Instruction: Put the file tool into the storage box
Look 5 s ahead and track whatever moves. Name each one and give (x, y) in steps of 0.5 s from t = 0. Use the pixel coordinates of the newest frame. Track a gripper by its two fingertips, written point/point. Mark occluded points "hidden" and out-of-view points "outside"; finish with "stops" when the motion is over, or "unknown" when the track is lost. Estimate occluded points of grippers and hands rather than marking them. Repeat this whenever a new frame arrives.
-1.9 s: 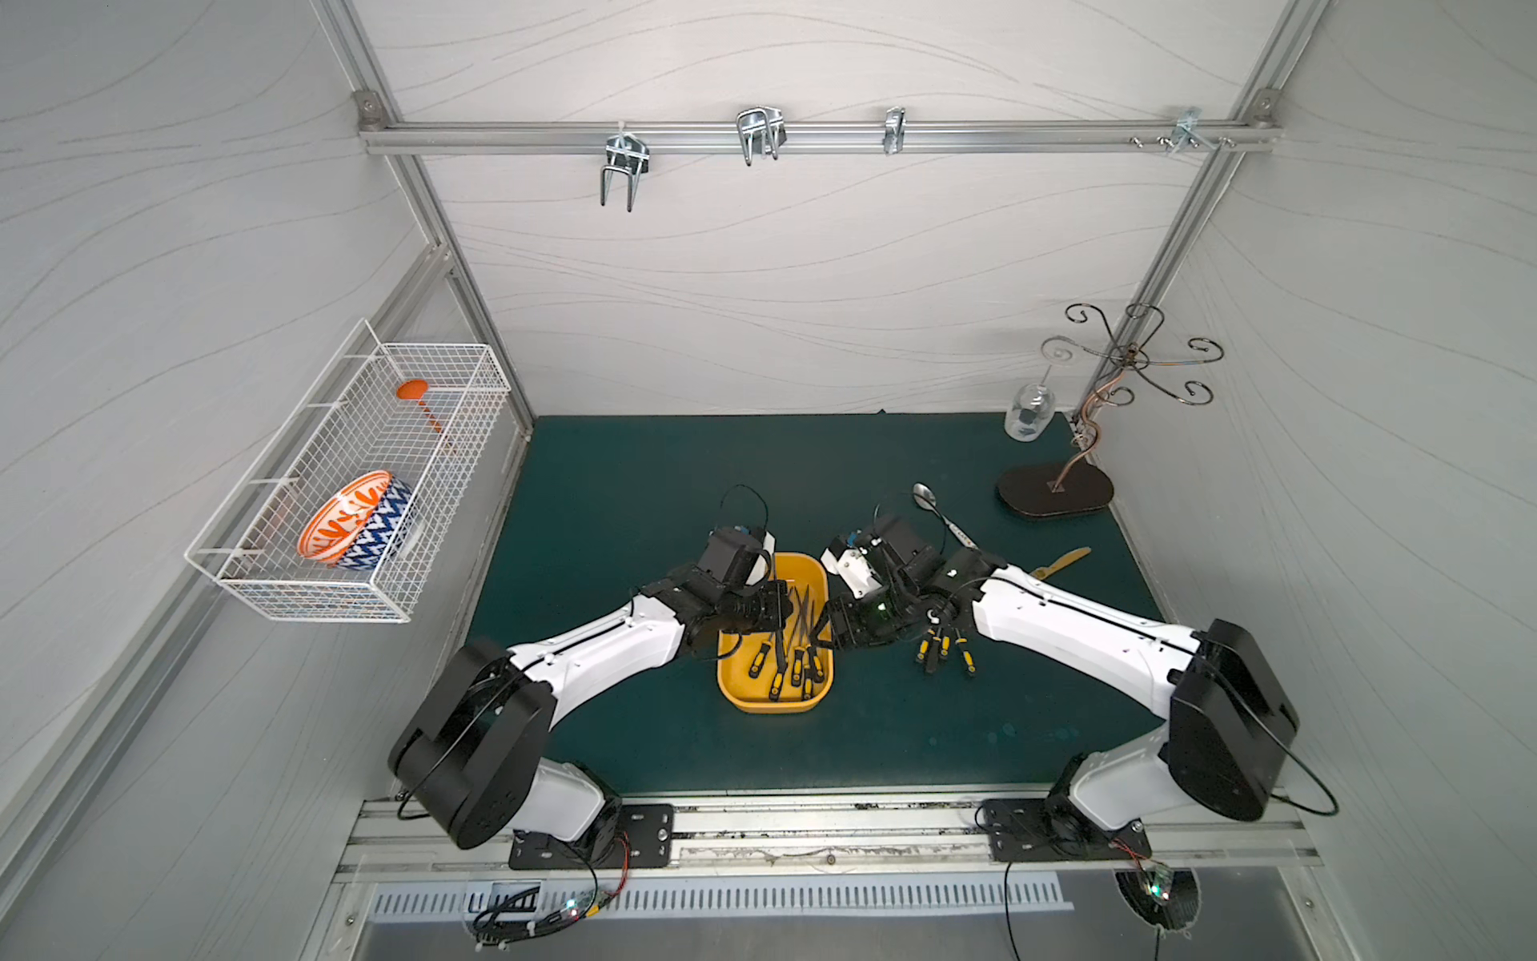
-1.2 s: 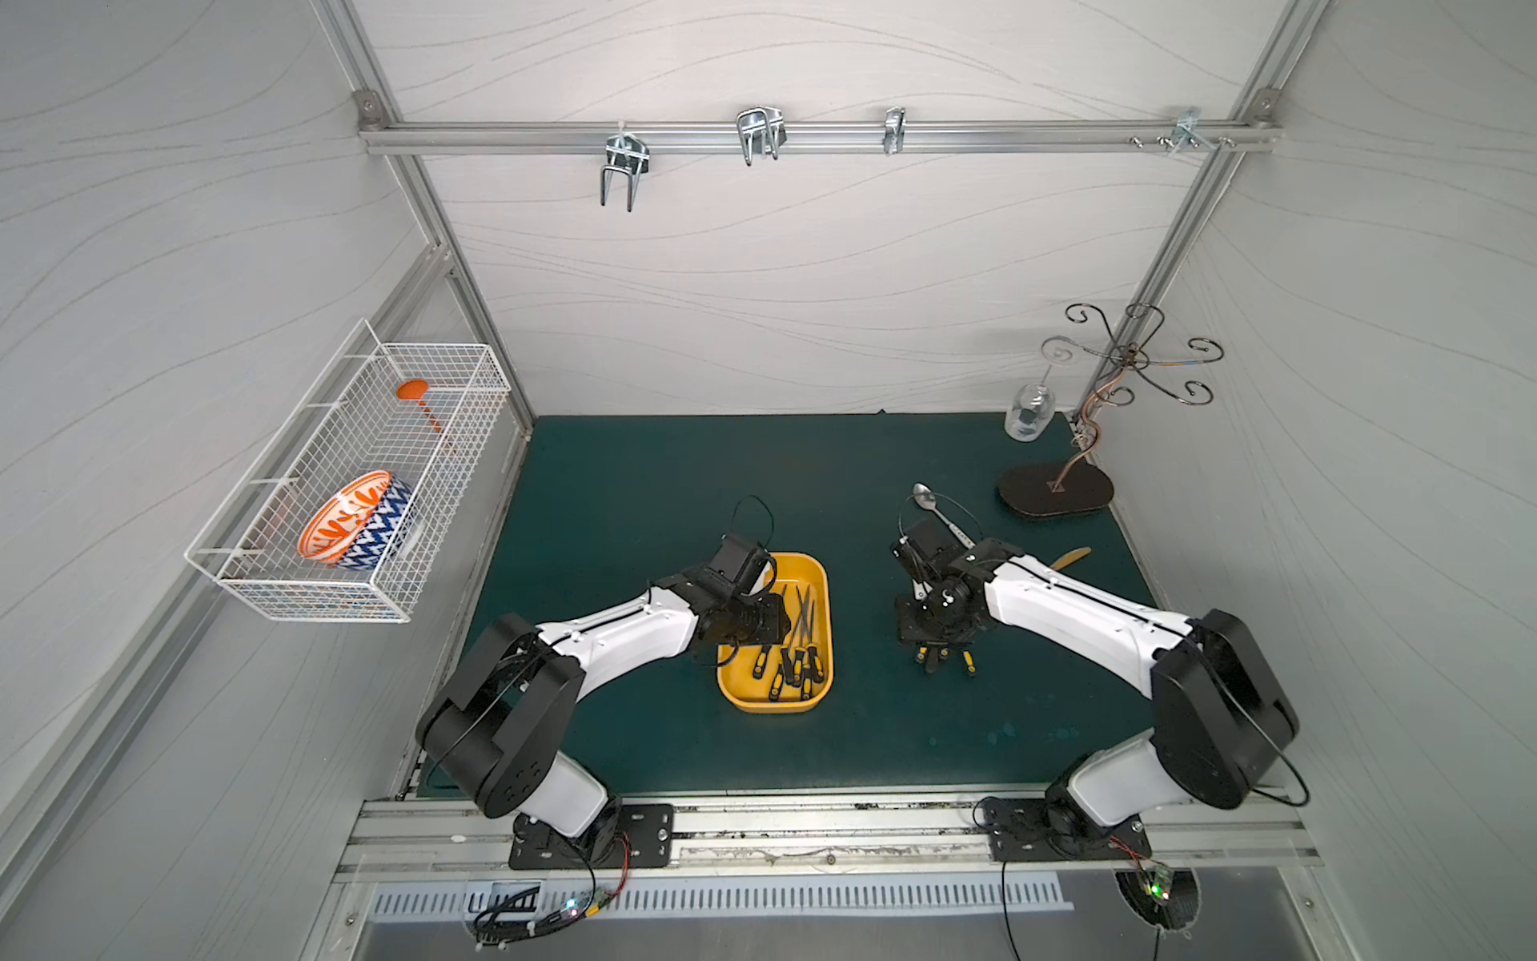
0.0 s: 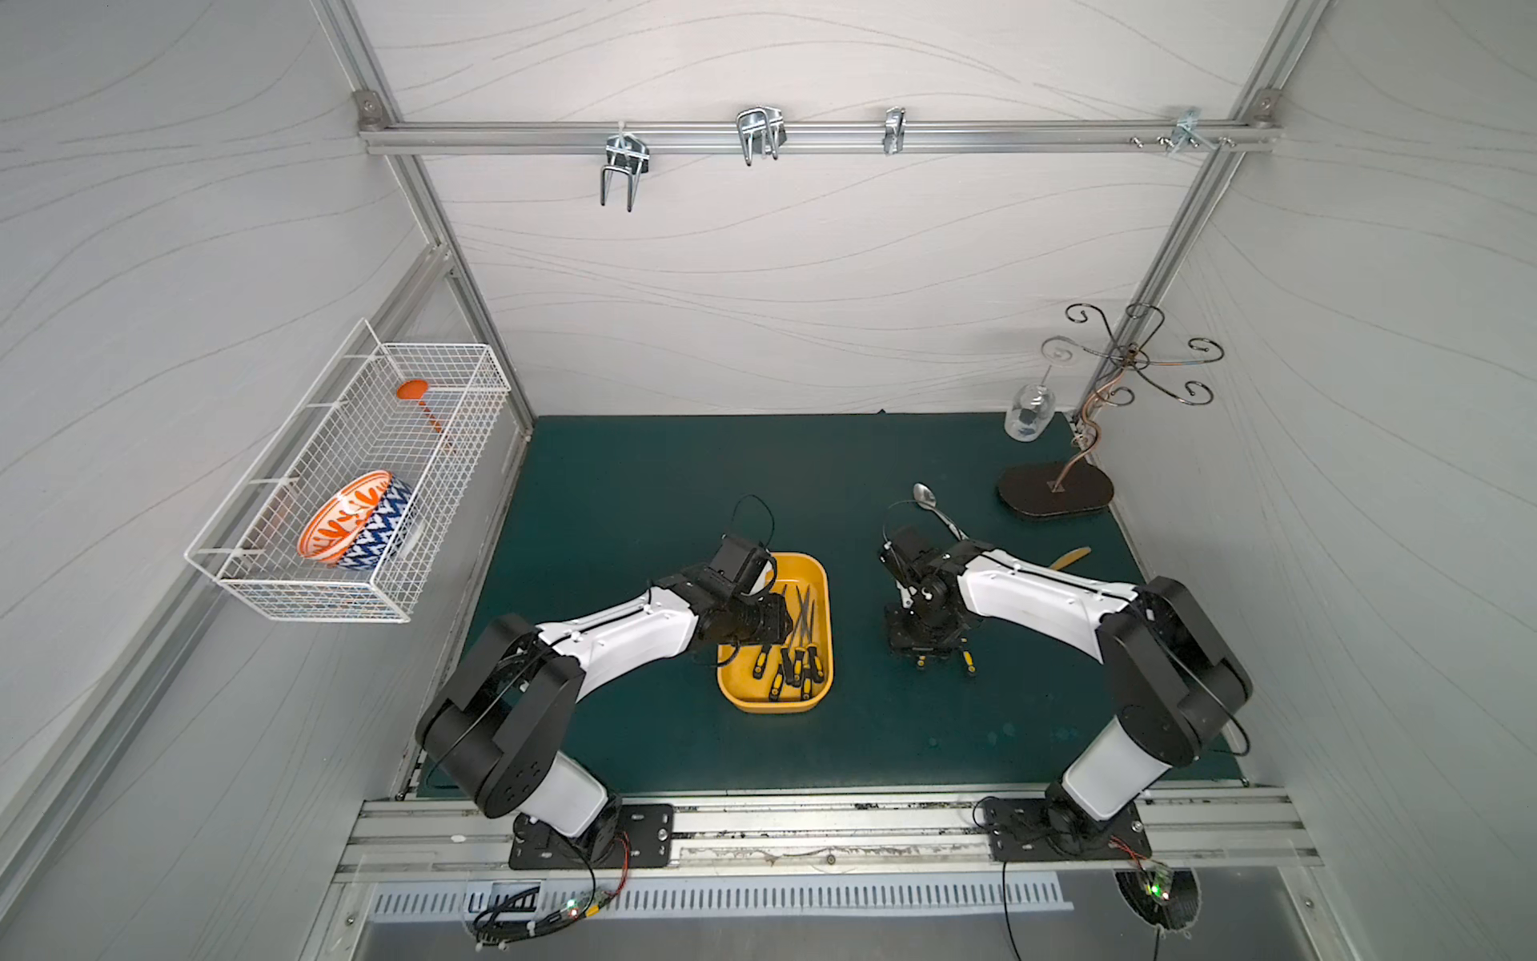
file with black and yellow handle: (929, 617) (920, 610) (884, 581) (824, 568) (811, 576) (790, 612) (780, 635) stops
file with black and yellow handle: (937, 620) (937, 620) (937, 620) (937, 620) (937, 620) (937, 620) (937, 620) (937, 620) (937, 620) (907, 622) (841, 603)
left gripper: (792, 620)/(788, 637) (794, 620)/(790, 637) (814, 601)/(809, 622) (828, 586)/(821, 609) (824, 586)/(819, 602) (804, 607)/(800, 623) (794, 620)/(789, 637) (795, 620)/(790, 637) (795, 620)/(790, 637) (807, 606)/(802, 627) (821, 588)/(816, 611)
right gripper: (901, 646)/(925, 651) (906, 646)/(923, 649) (884, 622)/(891, 634) (828, 620)/(836, 632) (816, 633)/(823, 647) (832, 622)/(841, 638) (874, 622)/(890, 633) (915, 636)/(936, 640) (925, 649)/(944, 651) (903, 655)/(918, 657) (844, 641)/(853, 651)

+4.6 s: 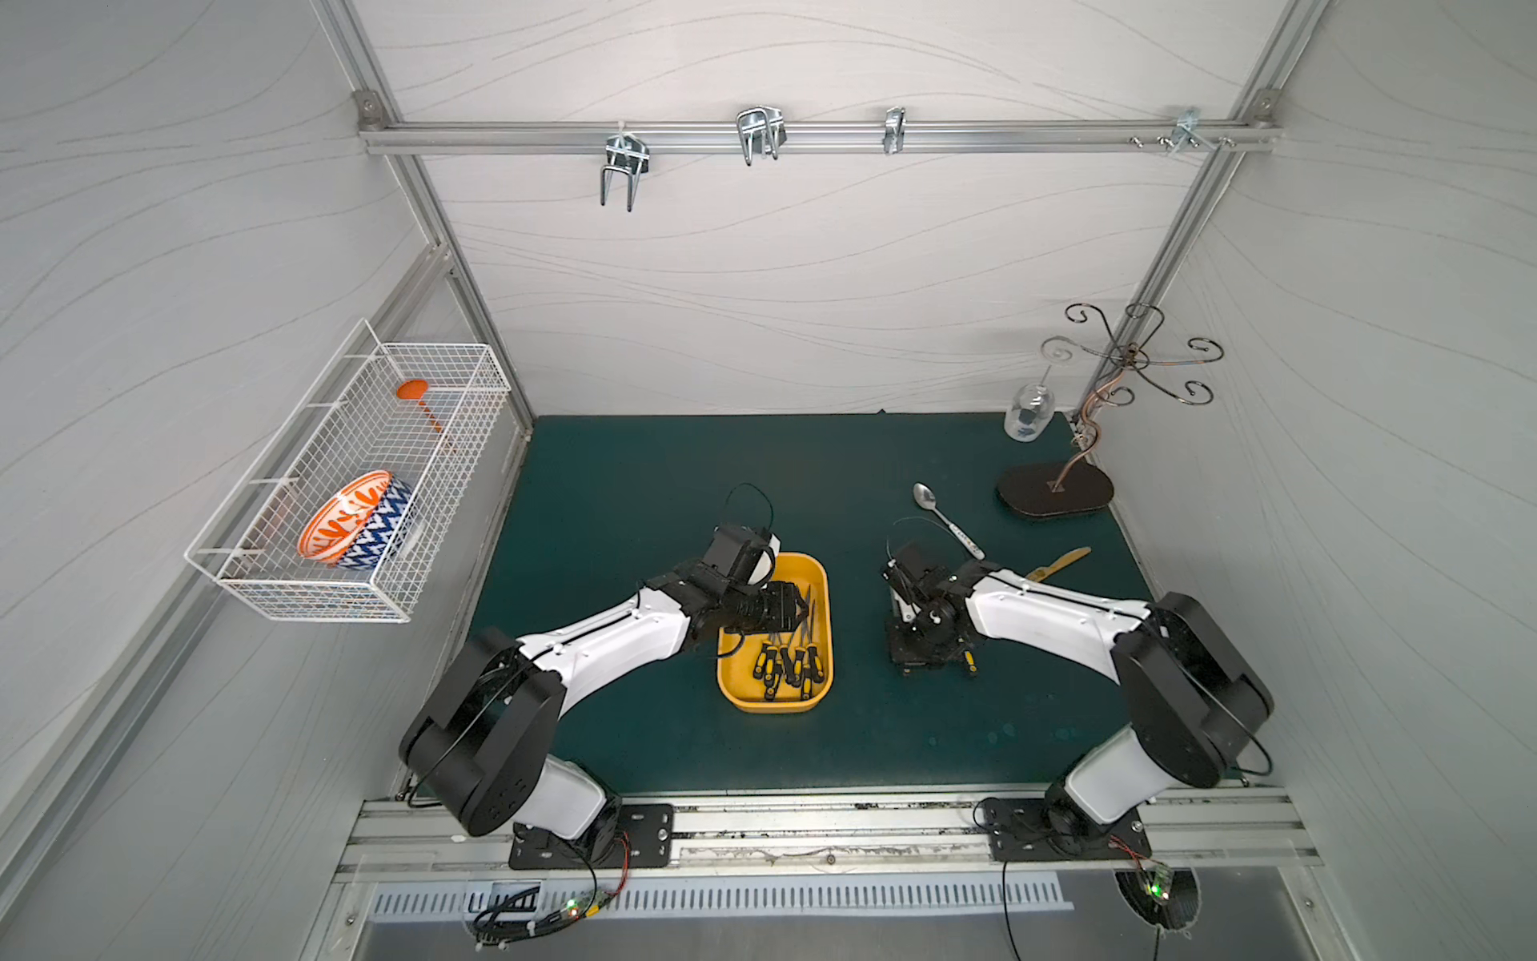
file with black and yellow handle: (901, 622) (826, 598) (802, 584) (799, 598) (797, 644) stops
file with black and yellow handle: (946, 613) (946, 613) (946, 613) (946, 613) (946, 613) (946, 613) (946, 613) (936, 613) (883, 615) (829, 615) (797, 632)
right gripper: (898, 656)/(913, 658) (831, 637)/(838, 649) (807, 627)/(814, 639) (811, 625)/(819, 641) (841, 623)/(853, 637) (917, 622)/(937, 629) (939, 634)/(961, 639) (930, 640)/(944, 643) (883, 643)/(894, 649) (830, 638)/(839, 649) (809, 629)/(819, 646)

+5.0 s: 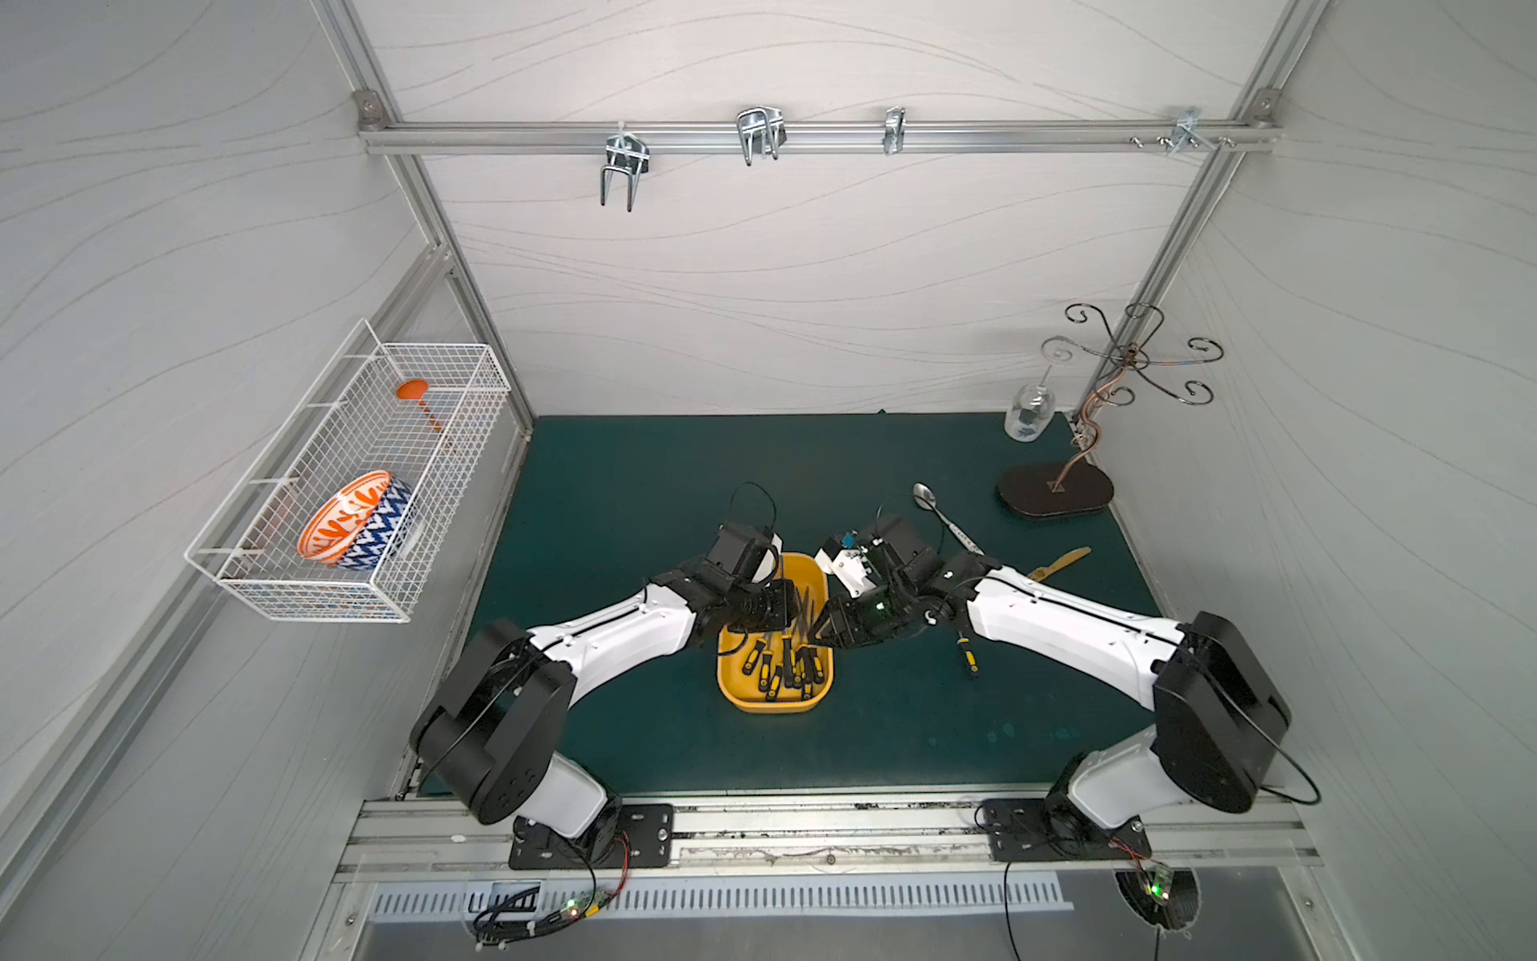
file with black and yellow handle: (958, 627) (958, 627) (958, 627) (958, 627) (958, 627) (958, 627) (903, 620) (829, 601) (821, 596) (780, 641) (783, 646)
left gripper: (802, 603)/(797, 620) (797, 617)/(792, 634) (796, 621)/(791, 638) (797, 620)/(792, 637) (797, 620)/(792, 637) (802, 617)/(797, 634) (821, 596)/(816, 617) (829, 586)/(821, 608) (826, 586)/(821, 603) (785, 625)/(780, 639) (809, 586)/(804, 610)
right gripper: (809, 629)/(819, 646) (868, 607)/(881, 622) (909, 612)/(927, 622) (940, 635)/(963, 638) (951, 639)/(973, 641) (958, 646)/(973, 649) (903, 646)/(915, 651) (833, 629)/(843, 641) (821, 629)/(831, 641) (824, 620)/(833, 637) (917, 557)/(927, 577)

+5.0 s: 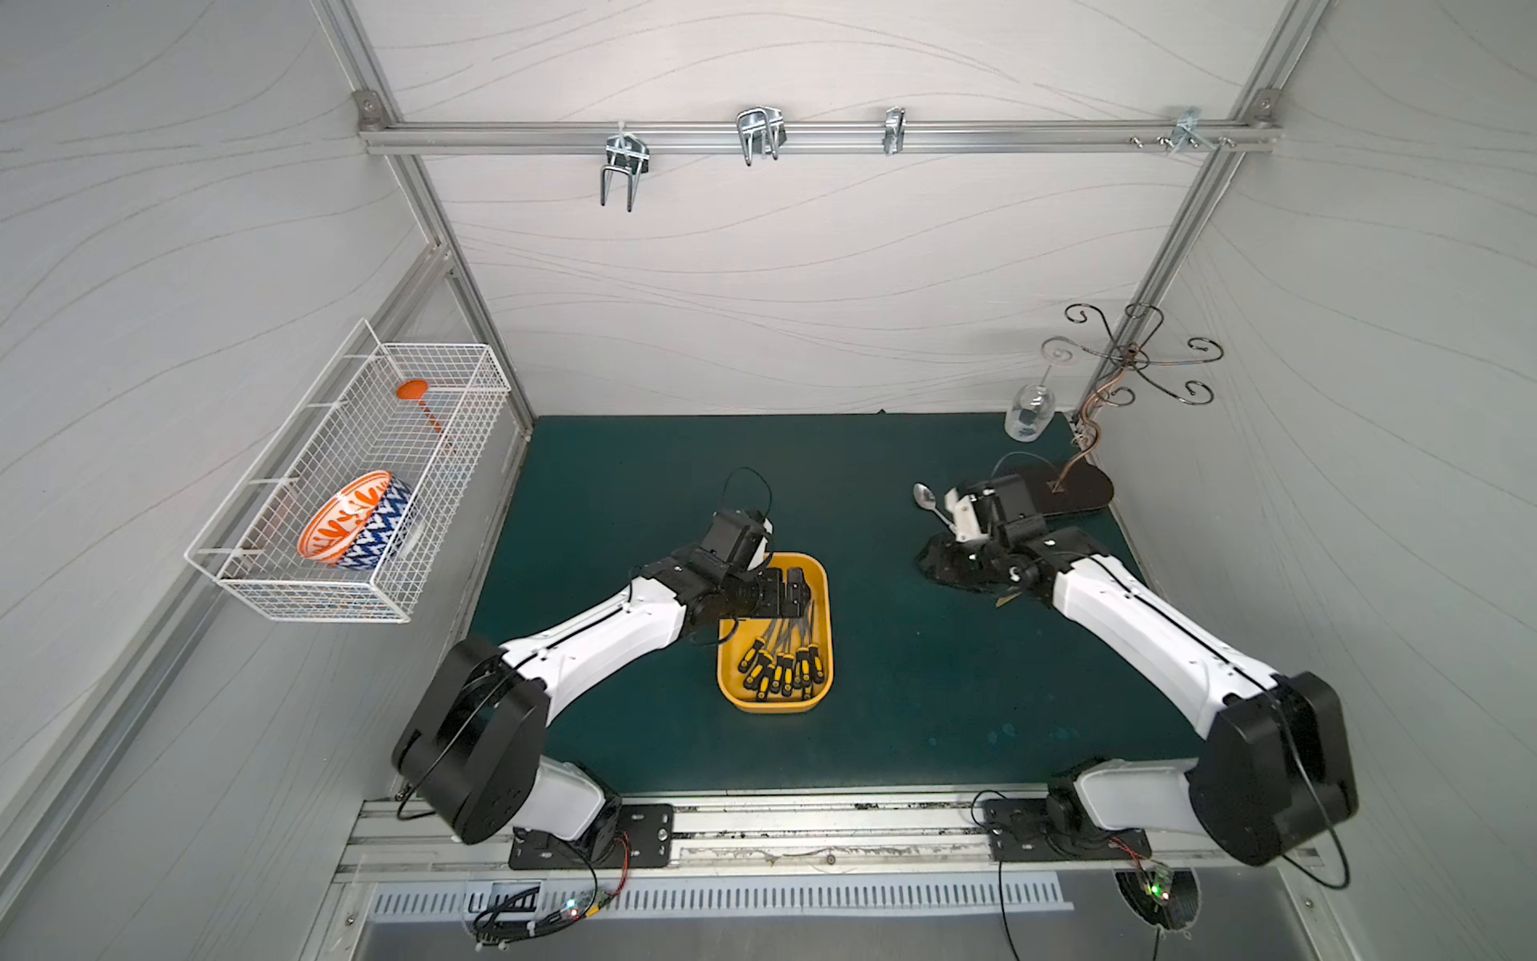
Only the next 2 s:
left gripper: (809, 586)/(804, 610) (681, 545)/(676, 569) (657, 560)/(654, 581) stops
right gripper: (917, 557)/(927, 577) (971, 562)/(971, 588) (974, 561)/(974, 583) stops

